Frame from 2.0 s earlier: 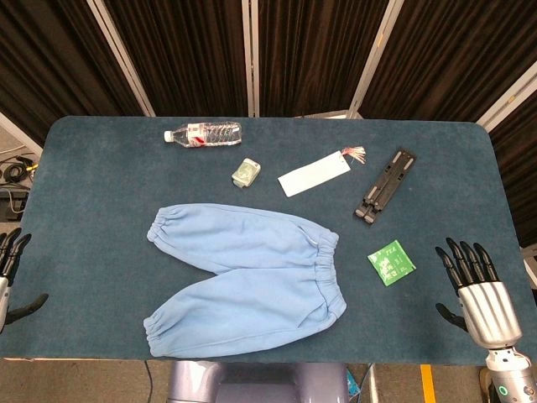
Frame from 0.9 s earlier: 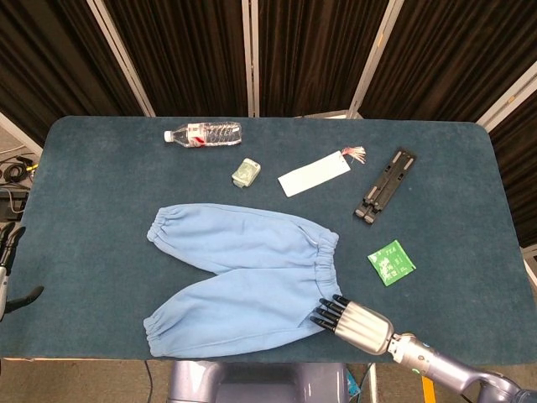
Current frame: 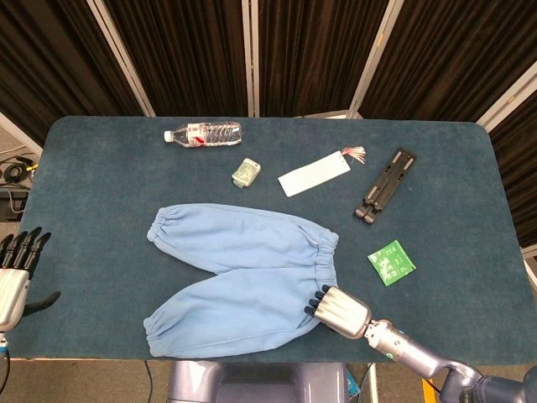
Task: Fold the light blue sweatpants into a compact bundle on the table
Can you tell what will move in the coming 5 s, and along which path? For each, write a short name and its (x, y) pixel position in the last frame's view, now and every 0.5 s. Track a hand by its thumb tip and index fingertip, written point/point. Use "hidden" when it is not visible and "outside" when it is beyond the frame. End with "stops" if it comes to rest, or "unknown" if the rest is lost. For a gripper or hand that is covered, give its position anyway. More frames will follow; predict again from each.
light blue sweatpants: (248, 279) (246, 277) (246, 277) (246, 277) (246, 276) (246, 270) (243, 253) (246, 241) stops
left robot hand: (59, 293)/(50, 233) (111, 322)/(133, 288) (133, 345)/(154, 326) (148, 352)/(168, 336) (155, 341)/(173, 330) (153, 319)/(164, 306) (147, 272)/(155, 257) (145, 237)/(148, 219) (146, 225)/(148, 204) (143, 218)/(149, 186) (115, 213)/(120, 175)
right robot hand: (317, 319)/(305, 311) (307, 311)/(299, 301) (305, 310)/(298, 301) (305, 309)/(299, 300) (306, 308)/(300, 299) (306, 299)/(302, 291) (307, 267)/(304, 258) (308, 237)/(307, 228) (308, 229)/(306, 216) (310, 238)/(298, 194) (321, 255)/(296, 208)

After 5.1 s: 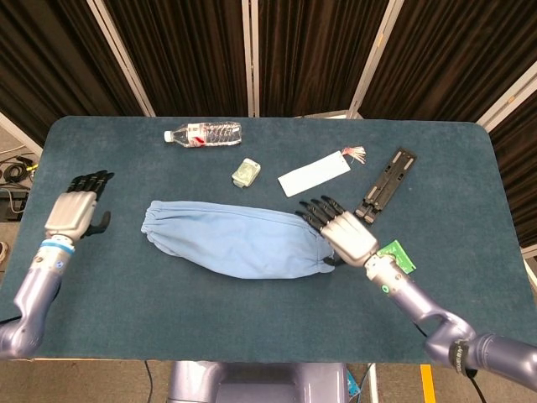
light blue sweatpants: (243, 239) (243, 239) (243, 238) (251, 244) (284, 259) (290, 265) (270, 262) (263, 257) (262, 251) stops
left robot hand: (108, 212)/(113, 174) (71, 230)/(70, 189) (59, 241)/(56, 199) (60, 243)/(57, 202) (60, 244)/(57, 203) (57, 245)/(54, 203) (53, 243)/(50, 202) (51, 244)/(48, 203) (52, 245)/(50, 204) (55, 246)/(53, 205) (57, 247)/(56, 206)
right robot hand: (324, 259)/(296, 212) (314, 273)/(288, 251) (300, 265)/(280, 253) (303, 270)/(291, 262) (338, 285)/(330, 280) (324, 288)/(316, 283) (265, 281)/(257, 277) (234, 267)/(223, 261) (231, 259)/(201, 240) (283, 246)/(252, 203) (269, 262)/(243, 228)

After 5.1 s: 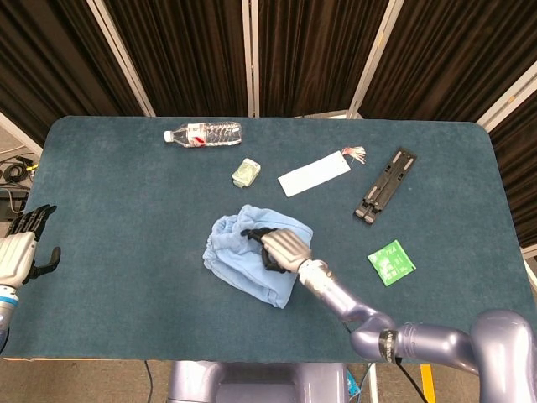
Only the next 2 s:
right robot hand: (266, 265)/(242, 233) (254, 285)/(225, 256) (252, 289)/(220, 262) (261, 291)/(225, 262) (280, 288)/(242, 258)

